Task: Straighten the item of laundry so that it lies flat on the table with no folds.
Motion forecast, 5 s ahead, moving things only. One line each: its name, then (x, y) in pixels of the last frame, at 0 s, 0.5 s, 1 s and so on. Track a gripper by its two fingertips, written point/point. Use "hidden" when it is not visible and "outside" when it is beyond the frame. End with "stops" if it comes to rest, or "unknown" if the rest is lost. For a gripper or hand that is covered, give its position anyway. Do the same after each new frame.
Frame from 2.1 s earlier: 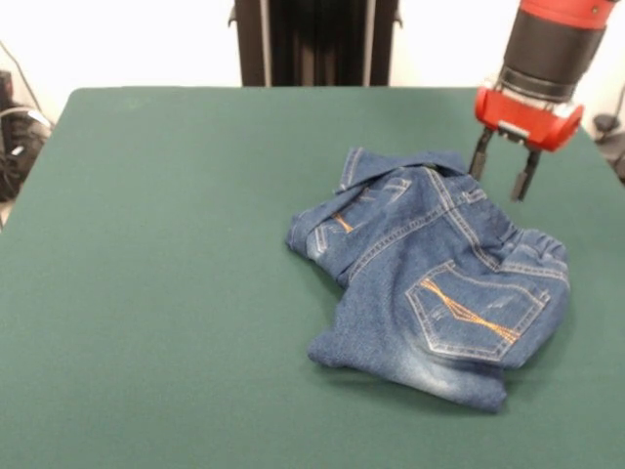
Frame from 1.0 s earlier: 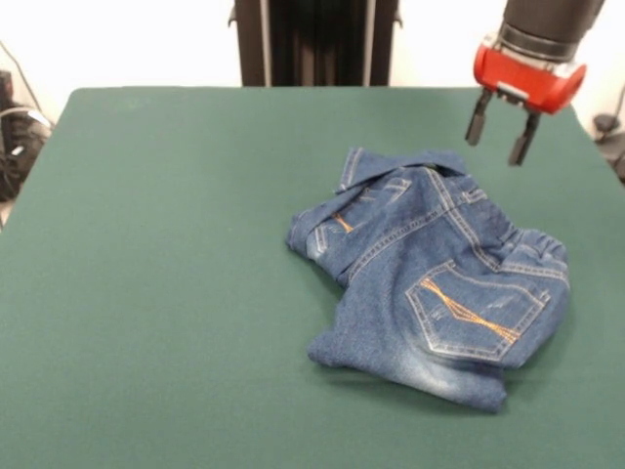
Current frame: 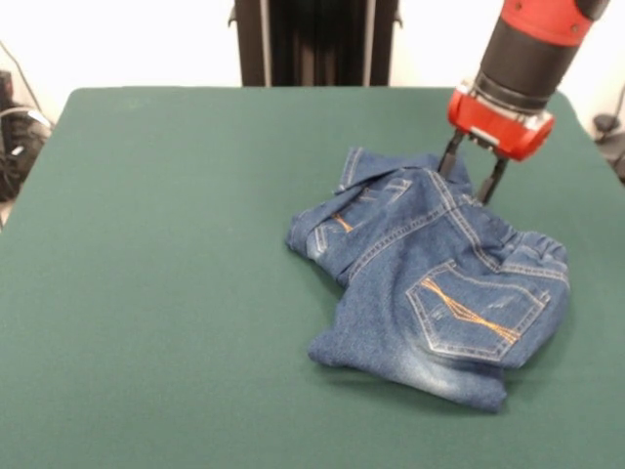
red two-finger gripper: (441, 179)/(481, 203) (433, 191)/(473, 216) (433, 197)/(475, 221) (436, 194)/(478, 219) (433, 199)/(476, 223) (436, 194)/(480, 217) (449, 186)/(495, 206) (462, 178)/(508, 198) (461, 167)/(508, 189) (457, 165)/(505, 187) (442, 173)/(488, 195)

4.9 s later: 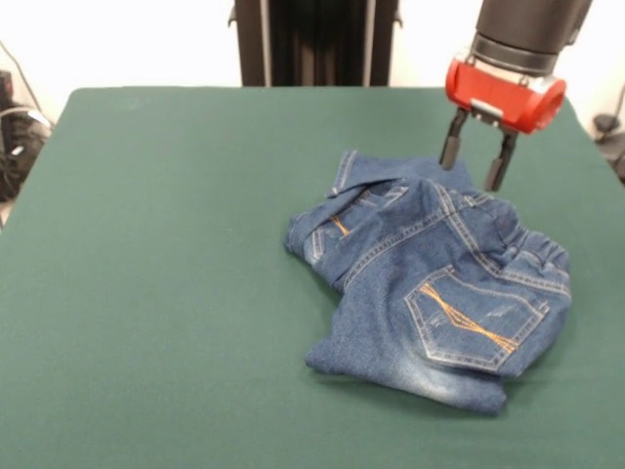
blue denim jeans: (432, 282) (432, 282) (432, 282) (432, 283) (434, 285) (436, 287) (437, 288) (437, 286) (452, 260) (470, 217) (489, 157)
red two-finger gripper: (445, 169)/(491, 191) (430, 190)/(474, 212) (423, 197)/(465, 221) (423, 209)/(463, 235) (430, 231)/(469, 255) (441, 249)/(467, 267) (445, 258)/(463, 271) (449, 244)/(465, 256) (470, 182)/(487, 194) (492, 102)/(512, 116) outside

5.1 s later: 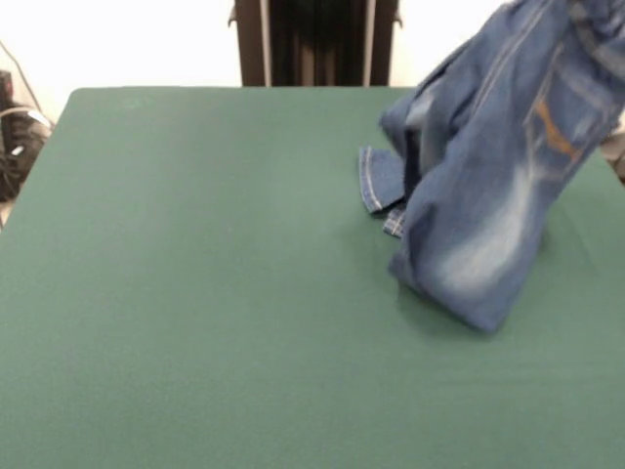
blue denim jeans: (493, 145) (501, 88) (499, 53) (479, 29) (504, 15) (490, 15) (529, 15) (543, 24) (581, 64) (598, 103) (596, 129)

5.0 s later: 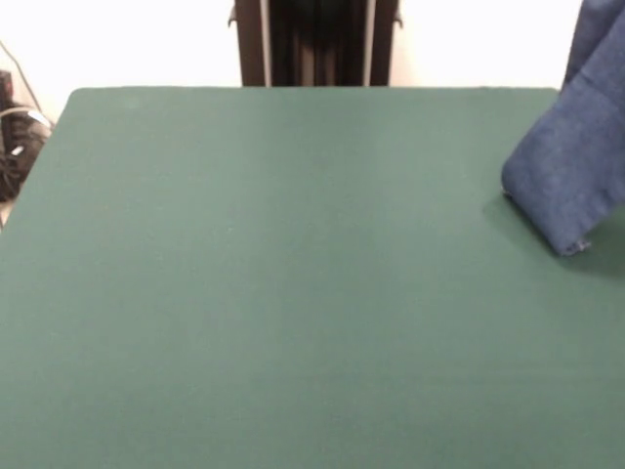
blue denim jeans: (596, 132) (596, 156) (596, 185) (596, 200) (596, 198) (596, 200) (591, 172) (571, 154) (525, 175) (481, 216) (463, 235)
red two-finger gripper: outside outside outside outside outside outside outside outside (496, 30)/(511, 41) (397, 112)/(411, 127) (340, 160)/(353, 174)

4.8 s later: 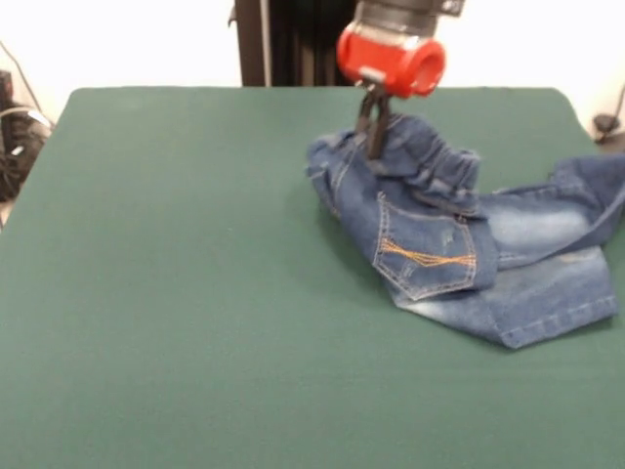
blue denim jeans: (466, 233) (460, 238) (455, 241) (452, 240) (446, 236) (442, 230) (439, 226) (439, 226) (436, 224) (429, 222) (399, 220)
red two-finger gripper: (359, 144)/(373, 158) (321, 177)/(333, 191) (293, 200)/(304, 214) (284, 207)/(292, 220) (280, 201)/(286, 215) (281, 193)/(286, 205) (281, 187)/(285, 197) (280, 187)/(284, 197) (275, 187)/(278, 197) (262, 186)/(265, 196) (220, 186)/(221, 198)

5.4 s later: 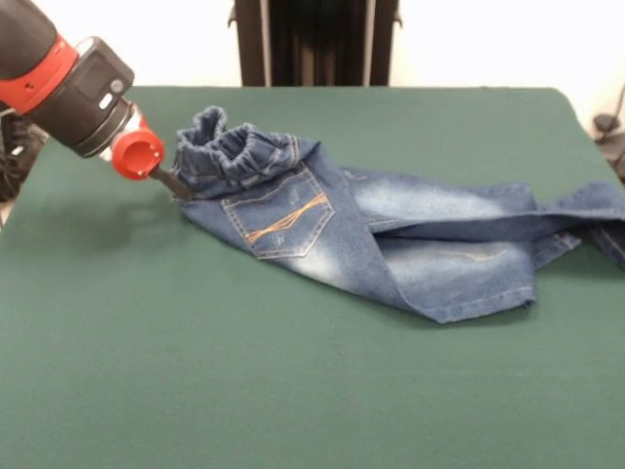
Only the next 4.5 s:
red two-finger gripper: (190, 187)/(190, 198) (184, 196)/(183, 210) (177, 182)/(173, 204) (127, 170)/(125, 186) outside outside outside outside (250, 29)/(295, 41) (292, 77)/(333, 88)

